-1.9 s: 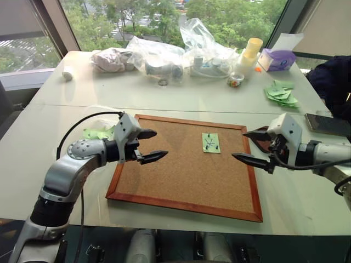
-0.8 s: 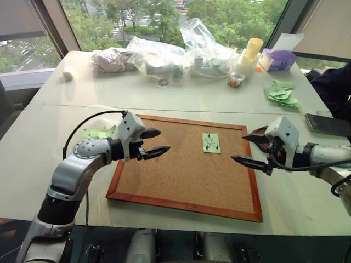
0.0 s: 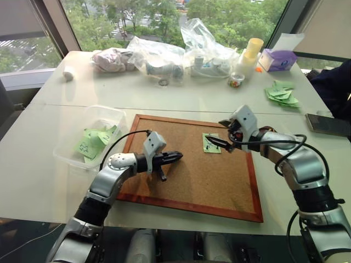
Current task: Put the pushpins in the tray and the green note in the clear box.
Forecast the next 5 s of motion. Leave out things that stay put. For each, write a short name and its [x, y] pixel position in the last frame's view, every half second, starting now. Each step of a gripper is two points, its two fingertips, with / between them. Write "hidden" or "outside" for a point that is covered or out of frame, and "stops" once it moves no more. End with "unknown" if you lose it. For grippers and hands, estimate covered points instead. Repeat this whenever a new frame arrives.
dark pushpin: [209, 135] [209, 135] [219, 125] [228, 116] [251, 120] [258, 127] [264, 132] [264, 132] [264, 132] [264, 132] hidden
dark pushpin: [217, 147] [217, 147] [217, 147] [217, 147] [216, 147] [215, 147] [214, 147] [214, 147] [214, 147] [215, 145] [225, 135]
right gripper: [205, 136]/[218, 122] [204, 135]/[212, 128] [215, 126]/[220, 121] [227, 116]/[229, 115] [249, 120]/[252, 118] [257, 127]/[260, 125] [260, 129]/[272, 125] [224, 143]/[232, 135] [208, 151]/[216, 142] [213, 145]/[215, 143] [224, 135]/[226, 133]

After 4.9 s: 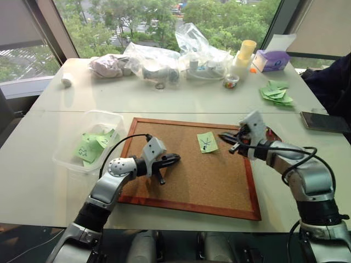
dark pushpin: [219, 135] [250, 132] [261, 134] hidden [261, 135] [261, 135] [262, 135] stops
dark pushpin: [204, 147] [204, 147] [204, 147] [204, 147] [204, 147] [204, 147] [204, 147] [204, 145] [205, 141] [205, 138] [206, 137]
green note with asterisk: [207, 142] [207, 142] [207, 142] [207, 142] [207, 142] [207, 142] [208, 142] [208, 140] [209, 137] [209, 133] [210, 131]
left gripper: [179, 156]/[180, 158] [179, 156]/[180, 158] [179, 156]/[180, 158] [179, 156]/[180, 158] [179, 156]/[181, 158] [179, 156]/[181, 158] [180, 156]/[181, 158] [185, 149]/[187, 152] [195, 138]/[196, 140] [204, 127]/[205, 129] [206, 126]/[207, 127]
right gripper: [218, 135]/[220, 134] [248, 132]/[251, 131] [258, 136]/[264, 130] [244, 133]/[259, 125] [213, 140]/[230, 129] [199, 147]/[208, 138] [202, 147]/[205, 144] [203, 145]/[205, 143] [203, 142]/[205, 139] [203, 138]/[206, 136] [204, 138]/[206, 136]

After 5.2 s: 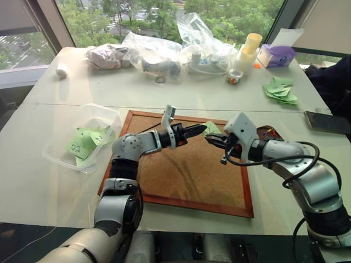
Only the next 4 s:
dark pushpin: [206, 138] [224, 124] [264, 133] [259, 136] [262, 136] hidden hidden hidden hidden
green note with asterisk: [211, 131] [200, 130] [191, 123] [187, 121] [188, 121] [184, 118] [111, 100] [102, 126] [97, 138]
left gripper: [206, 126]/[207, 128] [194, 124]/[196, 126] [186, 117]/[188, 119] [182, 116]/[183, 118] [182, 117]/[184, 118] [179, 113]/[181, 115] [105, 97]/[108, 99] [91, 106]/[105, 108] [94, 98]/[114, 103]
right gripper: [205, 138]/[207, 136] [223, 125]/[225, 123] [263, 133]/[265, 131] [258, 136]/[260, 135] [259, 136]/[267, 131] [250, 127]/[263, 122] [206, 141]/[213, 129] [208, 142]/[216, 130] [213, 144]/[221, 132]

